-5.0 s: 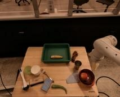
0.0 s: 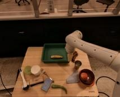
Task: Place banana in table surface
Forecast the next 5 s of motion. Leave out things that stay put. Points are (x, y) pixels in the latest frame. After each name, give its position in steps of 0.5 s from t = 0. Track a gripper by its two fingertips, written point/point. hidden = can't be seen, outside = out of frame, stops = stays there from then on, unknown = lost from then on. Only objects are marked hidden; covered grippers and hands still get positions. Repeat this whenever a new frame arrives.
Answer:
robot's right gripper: (69, 61)/(66, 50) (68, 61)/(64, 50) (66, 60)/(64, 50) (65, 60)/(63, 50) (63, 60)/(62, 50) (62, 61)/(61, 51) (61, 61)/(60, 51) (62, 61)/(60, 51) (62, 61)/(60, 51) (61, 59)/(59, 49) (60, 57)/(57, 47)

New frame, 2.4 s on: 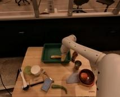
yellow banana: (57, 57) (57, 57) (56, 56) (56, 56) (56, 56) (56, 56) (57, 56) (58, 55) (58, 55) (59, 55) (59, 54)
robot's right gripper: (62, 61)/(61, 50) (61, 61)/(60, 51) (61, 61)/(60, 51) (62, 61)/(60, 51) (62, 60)/(60, 49) (60, 57)/(58, 47) (58, 57)/(55, 48) (56, 59)/(54, 50) (57, 60)/(56, 51) (58, 61)/(56, 52) (57, 58)/(57, 55)

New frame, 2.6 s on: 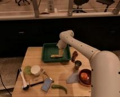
yellow banana: (56, 56) (57, 56) (58, 55) (58, 55) (59, 55) (59, 54) (60, 54) (61, 53) (61, 53) (62, 53) (62, 52)
robot's right gripper: (60, 57)/(57, 47) (57, 57)/(55, 48) (56, 59)/(54, 50) (58, 61)/(56, 52) (58, 60)/(56, 53) (57, 58)/(57, 55) (57, 57)/(57, 56) (58, 55)/(58, 53) (60, 53)/(60, 52) (62, 52)/(62, 51) (63, 53)/(63, 52)

